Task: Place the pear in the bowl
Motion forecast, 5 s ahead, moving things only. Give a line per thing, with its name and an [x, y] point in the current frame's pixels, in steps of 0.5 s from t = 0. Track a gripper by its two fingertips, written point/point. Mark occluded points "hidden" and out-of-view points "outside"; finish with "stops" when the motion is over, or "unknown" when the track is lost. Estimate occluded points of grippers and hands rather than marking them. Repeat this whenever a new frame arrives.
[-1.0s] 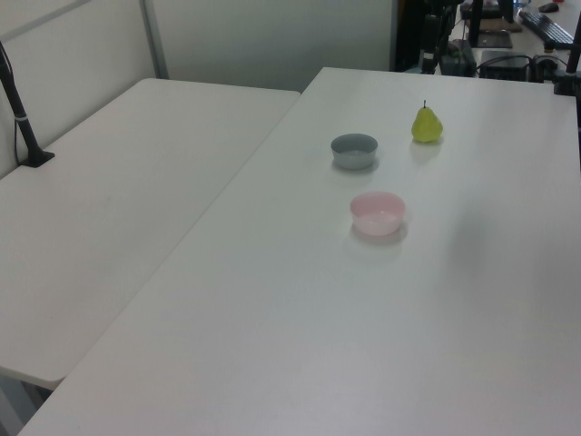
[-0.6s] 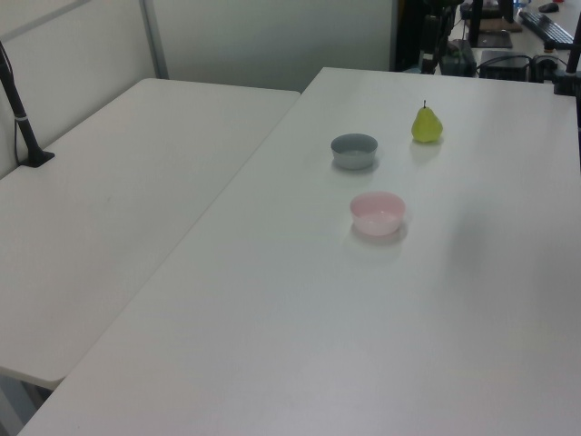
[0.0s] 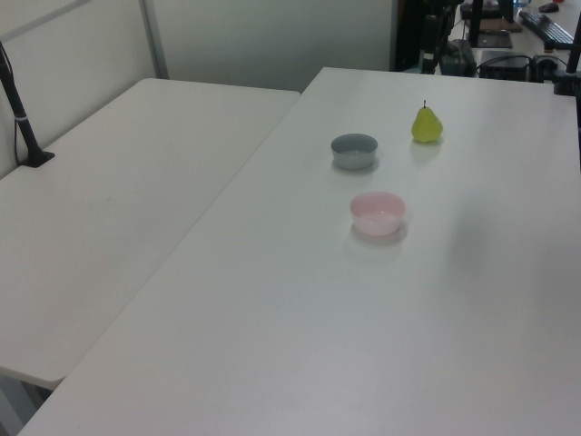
green pear: [427, 126] [427, 126] [427, 126] [427, 126] [427, 126] [427, 126] [427, 126] [427, 126] [430, 120] [431, 109] [416, 108]
gripper: [439, 56]/[428, 71] [445, 47]/[446, 63] [438, 51]/[436, 71] [432, 80]/[427, 99] [431, 99]/[426, 118] [427, 110]/[423, 128] [426, 115]/[424, 127] [426, 115]/[424, 126] [431, 109]/[428, 120] [431, 98]/[429, 108] [416, 95]/[414, 104]

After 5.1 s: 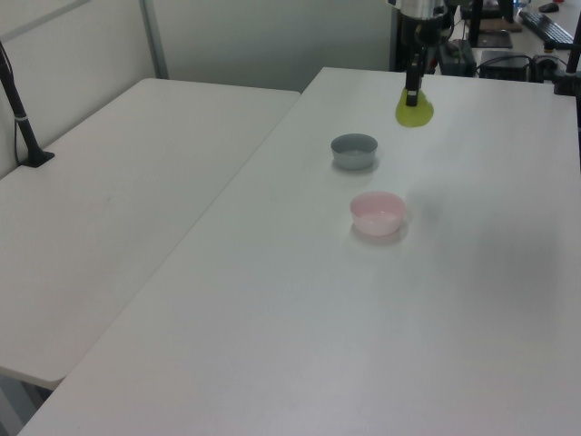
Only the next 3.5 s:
green pear: [414, 108] [397, 134] [381, 168] [374, 195] [375, 205] stops
gripper: [414, 96]/[410, 106] [398, 120]/[393, 129] [381, 154]/[376, 164] [375, 182]/[370, 193] [377, 193]/[372, 204] [378, 183]/[369, 203] [388, 135]/[378, 154] [430, 66]/[416, 82]

